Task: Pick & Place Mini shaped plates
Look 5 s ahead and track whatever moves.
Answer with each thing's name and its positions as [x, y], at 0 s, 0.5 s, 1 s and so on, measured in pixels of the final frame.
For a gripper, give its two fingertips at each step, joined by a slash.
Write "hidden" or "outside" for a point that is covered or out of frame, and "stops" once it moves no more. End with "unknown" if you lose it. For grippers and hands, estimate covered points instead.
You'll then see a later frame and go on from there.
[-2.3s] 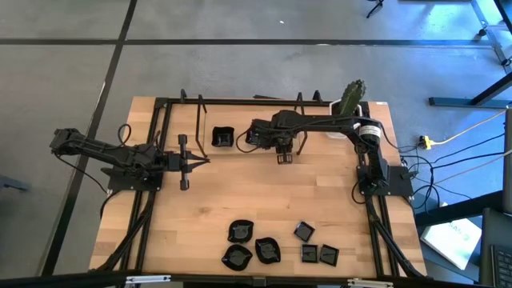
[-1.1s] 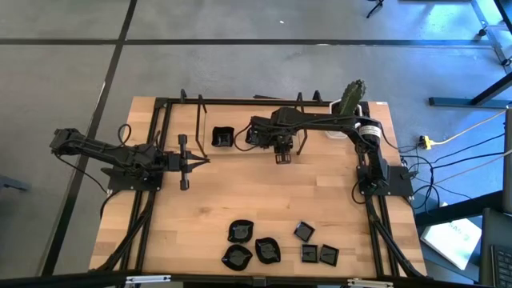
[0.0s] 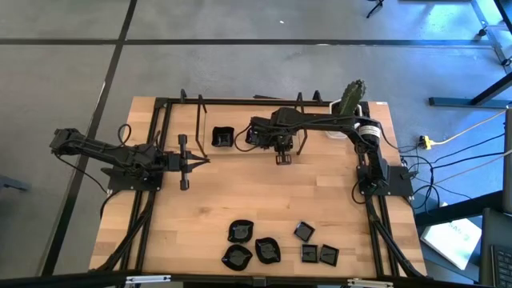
robot's right gripper: [282, 147]/[282, 146] [282, 147]/[282, 143] [282, 147]/[282, 144] [282, 146]/[282, 144] [283, 144]/[283, 142] [271, 141]/[271, 141] [293, 162]/[293, 162] [309, 161]/[309, 161] [314, 155]/[314, 155] [315, 154]/[315, 154] [299, 195]/[299, 194]

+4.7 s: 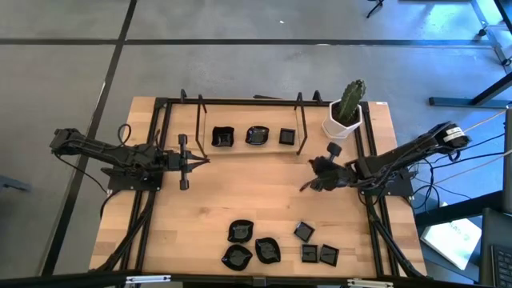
robot's right gripper: [310, 160]/[310, 160] [310, 217]/[310, 217] [316, 224]/[316, 224] [309, 207]/[309, 206] [308, 188]/[308, 188] [307, 194]/[307, 194] stops

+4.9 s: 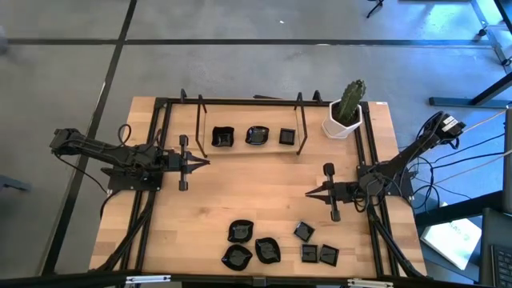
robot's right gripper: [306, 196]/[306, 194] [306, 196]/[306, 194] [306, 196]/[306, 195] [306, 196]/[306, 195] [306, 196]/[306, 195] [306, 196]/[306, 195] [306, 196]/[306, 195] [306, 196]/[306, 194] [306, 196]/[306, 195] [306, 195]/[306, 194] [297, 179]/[297, 179]

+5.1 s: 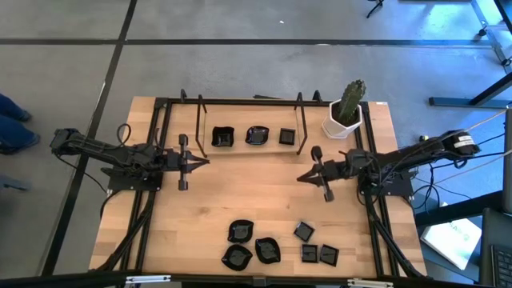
robot's left gripper: [210, 161]/[210, 161] [207, 162]/[207, 163] [235, 189]/[235, 189] [238, 206]/[238, 208] [238, 202]/[238, 210] [240, 208]/[239, 215] [242, 211]/[241, 218] [242, 218]/[240, 226] [238, 218]/[236, 226] [240, 218]/[239, 226] [240, 219]/[240, 220]

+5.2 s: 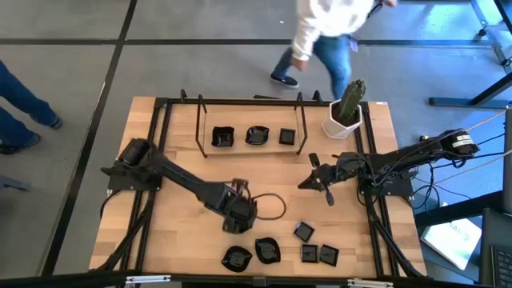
black leaf-shaped plate: [237, 222] [239, 217] [239, 217] [239, 217] [241, 214] [246, 207] [253, 170] hidden hidden hidden hidden
robot's left gripper: [243, 208]/[243, 208] [240, 196]/[240, 197] [231, 214]/[230, 217] [231, 217]/[224, 223] [234, 212]/[228, 216] [234, 213]/[234, 213] [252, 171]/[252, 171] [254, 146]/[254, 146] [256, 145]/[256, 145] [256, 143]/[256, 148] [274, 139]/[274, 147]

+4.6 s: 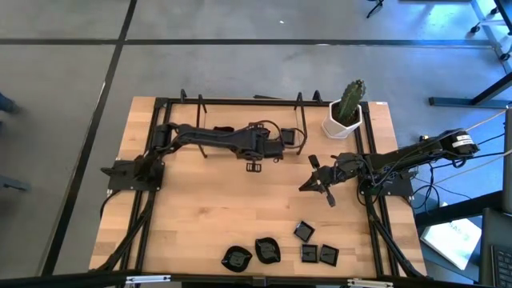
robot's left gripper: [257, 142]/[257, 148] [274, 139]/[274, 145] [269, 142]/[269, 142] [268, 141]/[268, 141] [274, 161]/[274, 161] [239, 169]/[239, 169] [230, 159]/[230, 159] [230, 165]/[230, 165] stops
robot's right gripper: [299, 190]/[299, 189] [299, 192]/[299, 191] [301, 195]/[300, 194] [301, 195]/[300, 194] [301, 195]/[300, 194] [299, 191]/[298, 190] [304, 213]/[304, 212] [324, 254]/[324, 253] [326, 259]/[326, 259] [330, 255]/[330, 254] [330, 228]/[330, 227]

